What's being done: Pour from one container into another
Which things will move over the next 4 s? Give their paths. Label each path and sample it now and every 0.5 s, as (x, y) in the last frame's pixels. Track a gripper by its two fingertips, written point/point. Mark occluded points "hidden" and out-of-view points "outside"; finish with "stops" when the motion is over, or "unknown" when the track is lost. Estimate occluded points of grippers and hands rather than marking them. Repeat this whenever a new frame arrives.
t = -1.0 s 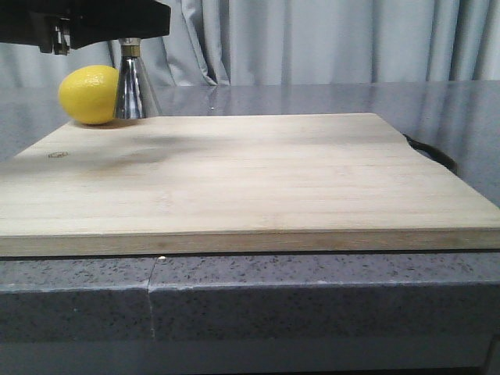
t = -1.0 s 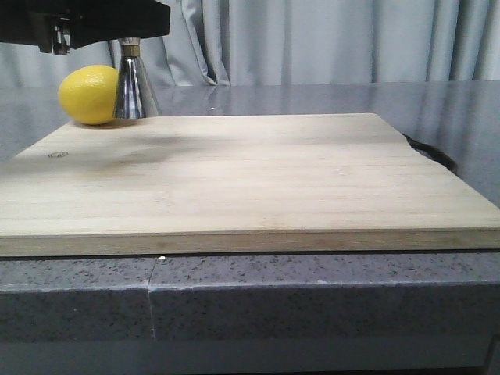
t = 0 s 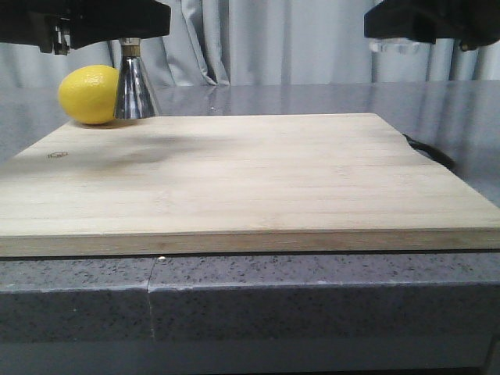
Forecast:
steel double-cone jigger: (131, 44) (131, 44) (131, 44) (131, 44) (131, 44) (134, 46) (148, 58) (161, 69) (175, 80)
small clear glass beaker: (395, 19) (361, 75) (349, 102) stops
robot's left gripper: (171, 25)/(175, 22) (171, 25)/(175, 22) (171, 25)/(175, 22) (171, 25)/(175, 22) (171, 25)/(175, 22) (171, 25)/(175, 22) (171, 25)/(175, 22) (194, 18)/(198, 14) (216, 58)/(221, 57)
robot's right gripper: (368, 28)/(399, 29) (330, 92)/(357, 87) (322, 111)/(347, 105) (321, 117)/(352, 109) (336, 117)/(379, 116) (380, 99)/(430, 95) (391, 95)/(443, 90) stops

